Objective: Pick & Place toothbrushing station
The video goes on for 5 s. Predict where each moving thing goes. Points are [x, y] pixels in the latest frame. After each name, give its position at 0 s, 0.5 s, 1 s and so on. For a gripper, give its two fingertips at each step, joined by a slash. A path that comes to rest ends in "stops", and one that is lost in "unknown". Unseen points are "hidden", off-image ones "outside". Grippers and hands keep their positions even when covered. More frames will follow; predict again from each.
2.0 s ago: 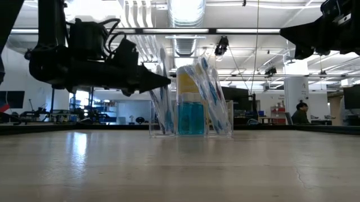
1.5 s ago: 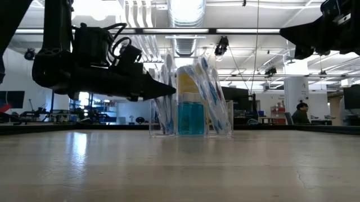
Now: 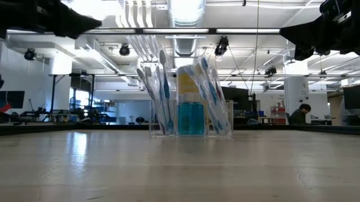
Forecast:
robot's left gripper: [98, 25]/[97, 24] [76, 2]/[76, 1] [78, 27]/[78, 27] [81, 45]/[81, 45] stops
robot's right gripper: [279, 31]/[279, 31] [279, 33]/[279, 33] [280, 30]/[280, 30] [277, 36]/[277, 36] stops

